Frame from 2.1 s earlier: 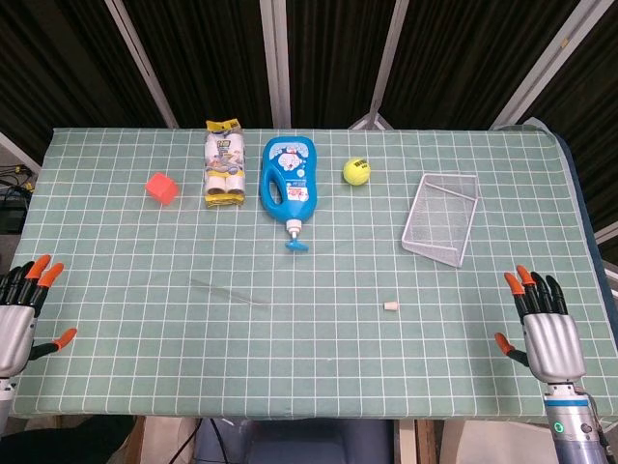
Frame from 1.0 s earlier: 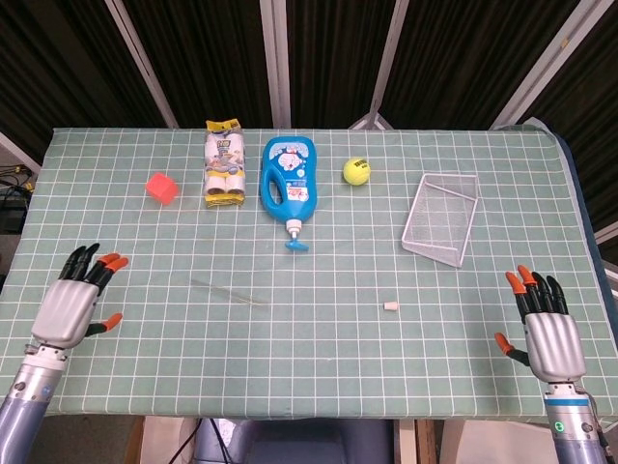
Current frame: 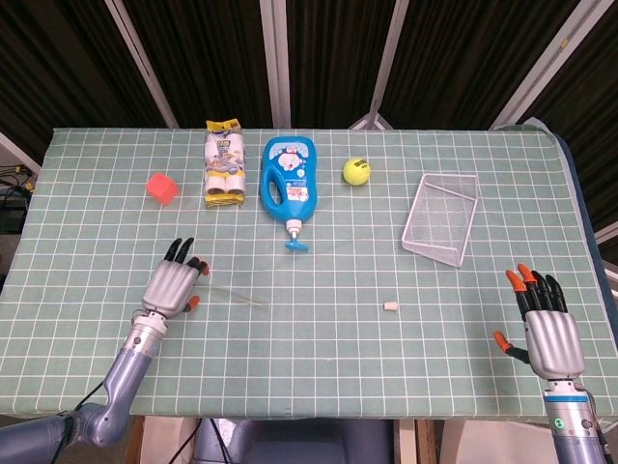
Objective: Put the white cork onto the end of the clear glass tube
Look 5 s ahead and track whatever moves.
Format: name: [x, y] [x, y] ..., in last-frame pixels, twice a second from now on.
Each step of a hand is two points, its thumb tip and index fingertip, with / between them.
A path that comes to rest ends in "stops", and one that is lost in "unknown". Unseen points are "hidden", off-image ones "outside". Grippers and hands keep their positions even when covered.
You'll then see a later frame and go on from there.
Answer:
clear glass tube: [230, 293] [230, 293] [230, 293] [230, 293] [236, 289] [246, 282] [248, 272] [238, 257] [231, 251] stops
left robot hand: [197, 298]/[206, 273] [213, 298]/[222, 278] [222, 297]/[228, 283] [223, 299]/[230, 285] [231, 294]/[236, 282] [241, 287]/[244, 275] [244, 278]/[247, 266] [234, 263]/[236, 251] [227, 256]/[230, 244] stops
right robot hand: [495, 333]/[508, 271] [496, 332]/[509, 271] [495, 332]/[509, 271] [495, 332]/[509, 271] [495, 333]/[509, 271] [494, 332]/[506, 274] [475, 329]/[478, 283] [424, 321]/[418, 289] [402, 314]/[398, 291] [396, 312]/[393, 294] [396, 311]/[393, 296]

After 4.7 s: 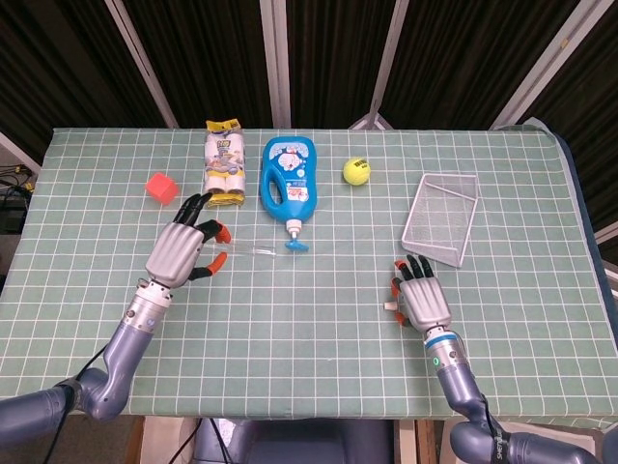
clear glass tube: [230, 247] [230, 248] [229, 248] [228, 249] [234, 250] [253, 254] [276, 258] [285, 257] [286, 257] [288, 258] [293, 261]
white cork: [391, 306] [391, 305] [391, 304] [390, 304] [390, 296] [392, 267] [381, 242] [358, 240] [351, 238] [346, 238] [346, 241]
left robot hand: [225, 253]/[228, 242] [225, 254]/[228, 242] [225, 254]/[228, 243] [224, 254]/[226, 243] [228, 256]/[229, 246] [247, 263]/[248, 252] [272, 268]/[273, 257] [281, 265]/[282, 255] [282, 265]/[281, 254] [284, 266]/[283, 255] [288, 269]/[287, 258]
right robot hand: [396, 312]/[393, 295] [395, 310]/[393, 297] [395, 309]/[393, 298] [394, 309]/[393, 298] [394, 300]/[393, 290] [395, 272]/[395, 261] [385, 247]/[382, 235] [364, 246]/[357, 234] [356, 244]/[349, 231] [351, 244]/[343, 231] [351, 246]/[344, 233]

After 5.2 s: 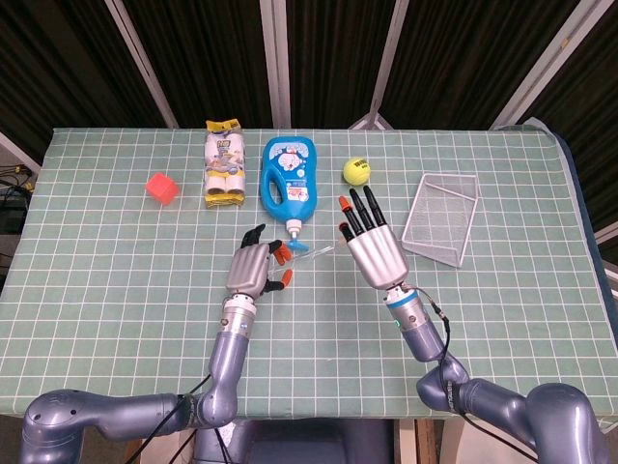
left robot hand: [290, 270]/[289, 259] [290, 270]/[289, 259] [291, 270]/[291, 259] [293, 271]/[293, 261] [295, 272]/[294, 262] [295, 273]/[294, 263] [295, 275]/[294, 264] [296, 275]/[295, 265] [298, 275]/[297, 264] stops
right robot hand: [352, 247]/[345, 234] [350, 249]/[343, 235] [348, 251]/[340, 237] [348, 251]/[340, 237] [347, 253]/[340, 238] [346, 255]/[339, 240] [346, 256]/[337, 242] [345, 258]/[335, 243] [346, 258]/[335, 244] [347, 258]/[336, 244] [352, 257]/[329, 222]

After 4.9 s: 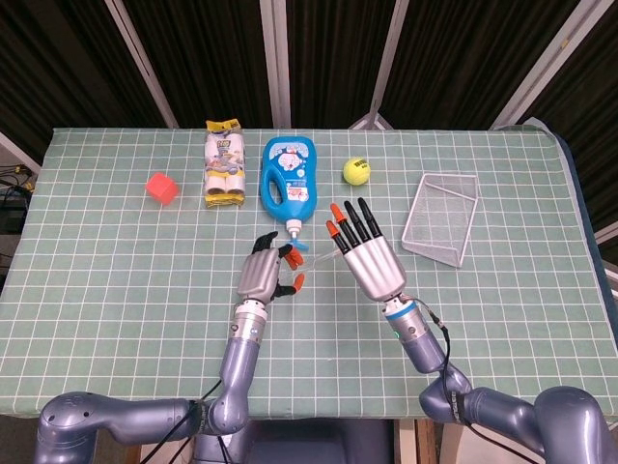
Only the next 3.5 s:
clear glass tube: [303, 267] [304, 265] [299, 265] [286, 271] [275, 278] [269, 287] [266, 292] [262, 298]
white cork: [344, 250] [346, 251] [342, 249] [328, 261] [317, 272] [311, 284] [307, 291] [303, 300]
left robot hand: [302, 274]/[301, 264] [304, 273]/[304, 262] [298, 272]/[298, 261] [283, 280]/[283, 269] [270, 286]/[271, 276] [263, 293]/[265, 283] [259, 297]/[261, 288] [252, 302]/[257, 285]
right robot hand: [351, 257]/[328, 222] [356, 256]/[334, 219] [368, 254]/[348, 213] [387, 244]/[371, 201] [397, 236]/[386, 192] [400, 233]/[391, 189] stops

